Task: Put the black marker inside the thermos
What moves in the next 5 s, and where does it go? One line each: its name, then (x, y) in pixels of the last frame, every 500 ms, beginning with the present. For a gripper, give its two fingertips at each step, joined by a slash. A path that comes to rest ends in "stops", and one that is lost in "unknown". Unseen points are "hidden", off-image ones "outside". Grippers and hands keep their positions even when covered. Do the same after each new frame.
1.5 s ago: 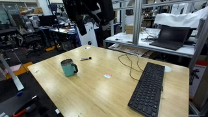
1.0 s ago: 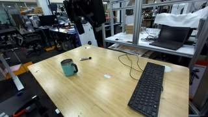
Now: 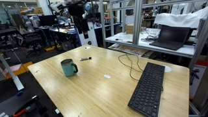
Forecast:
gripper: (87, 38)/(81, 34) (89, 40)/(85, 36) (88, 41)/(85, 37) (85, 47)/(83, 42) (85, 51)/(85, 47) (88, 50)/(87, 47) (88, 50)/(86, 46) (88, 50)/(86, 46) (88, 50)/(86, 47) (89, 56)/(88, 52) (89, 60)/(88, 57)

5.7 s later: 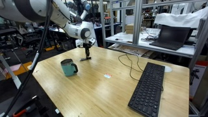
black marker: (85, 59) (86, 59) (87, 56) (87, 55) (86, 54) (84, 55) (84, 55) (82, 50) (73, 50) (71, 54) (70, 62)
gripper: (88, 59)/(87, 58) (88, 58)/(87, 57) (89, 54)/(89, 54) (90, 54)/(90, 54) (87, 54)/(88, 53) (85, 55)/(86, 54) (87, 54)/(88, 53) (83, 49)/(84, 48) (72, 47)/(74, 47) (71, 51)/(73, 51) (71, 54)/(73, 54)

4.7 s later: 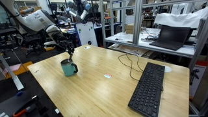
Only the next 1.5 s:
black marker: (71, 56) (68, 67) stops
gripper: (71, 54)/(73, 53) (69, 55)/(73, 54) (68, 53)/(77, 51) (78, 48)/(88, 45)

